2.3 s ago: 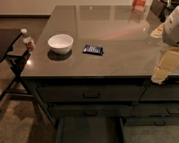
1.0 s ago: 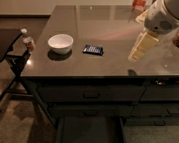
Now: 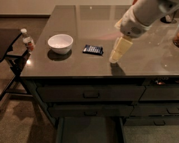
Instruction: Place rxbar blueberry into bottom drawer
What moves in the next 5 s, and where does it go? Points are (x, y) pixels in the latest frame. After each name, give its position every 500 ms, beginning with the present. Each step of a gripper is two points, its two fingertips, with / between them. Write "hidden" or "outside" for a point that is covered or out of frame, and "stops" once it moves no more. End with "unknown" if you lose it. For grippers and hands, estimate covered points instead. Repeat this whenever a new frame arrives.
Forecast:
blue rxbar blueberry bar: (93, 50) (93, 50) (93, 50) (93, 50) (93, 50) (93, 50) (92, 51) (92, 51) (92, 51) (94, 50) (93, 55)
robot gripper with yellow fingers: (112, 61)/(116, 26) (105, 60)/(110, 30) (98, 59)/(104, 33) (93, 60)/(100, 35) (89, 60)/(96, 38) (89, 59)/(95, 40) (89, 56)/(93, 44) (89, 53)/(91, 47) (89, 53)/(91, 47) (93, 50)/(92, 47) (96, 46)/(95, 43)

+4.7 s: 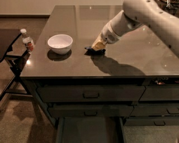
blue rxbar blueberry bar: (95, 50) (93, 55) stops
robot gripper with yellow fingers: (94, 49)/(93, 46) (96, 45)/(95, 43) (97, 44)/(95, 41) (96, 46)/(95, 41) (95, 54)/(96, 40) (93, 62)/(99, 38) (92, 62)/(99, 36) (91, 63)/(99, 38) (90, 63)/(99, 39) (90, 64)/(99, 42) (89, 65)/(98, 45)

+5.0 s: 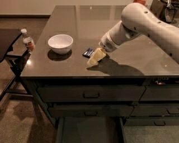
blue rxbar blueberry bar: (93, 55) (93, 55) (93, 55) (93, 55) (92, 56) (92, 56) (91, 56) (96, 55) (103, 54) (113, 67) (123, 87)
robot gripper with yellow fingers: (89, 65)/(98, 45) (89, 66)/(98, 44) (89, 64)/(97, 46) (90, 61)/(94, 51) (91, 59)/(93, 52) (90, 59)/(93, 52) (90, 59)/(92, 52) (95, 58)/(97, 49) (102, 58)/(103, 47) (111, 72)/(112, 59) (122, 95)/(123, 80)

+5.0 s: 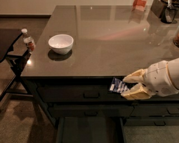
blue rxbar blueberry bar: (123, 87) (123, 88) (117, 102) (112, 116) (111, 120) (110, 123) (109, 125) (108, 125) (107, 124) (106, 125) (105, 125)
robot gripper with yellow fingers: (122, 95)/(123, 80) (121, 96)/(123, 81) (115, 110)/(117, 95) (109, 123)/(112, 109) (108, 127)/(111, 114) (107, 130)/(110, 118) (106, 131)/(109, 120) (105, 130)/(109, 120) (105, 130)/(109, 121) (103, 130)/(107, 121) (102, 130)/(106, 121)

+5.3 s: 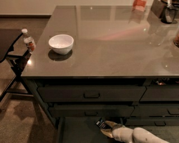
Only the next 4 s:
blue rxbar blueberry bar: (104, 125) (102, 126) (100, 127) (98, 128) (97, 128) stops
robot gripper with yellow fingers: (101, 130)/(105, 122) (100, 131)/(103, 123) (98, 132)/(101, 124) (97, 133)/(100, 125) (96, 132)/(98, 125) stops

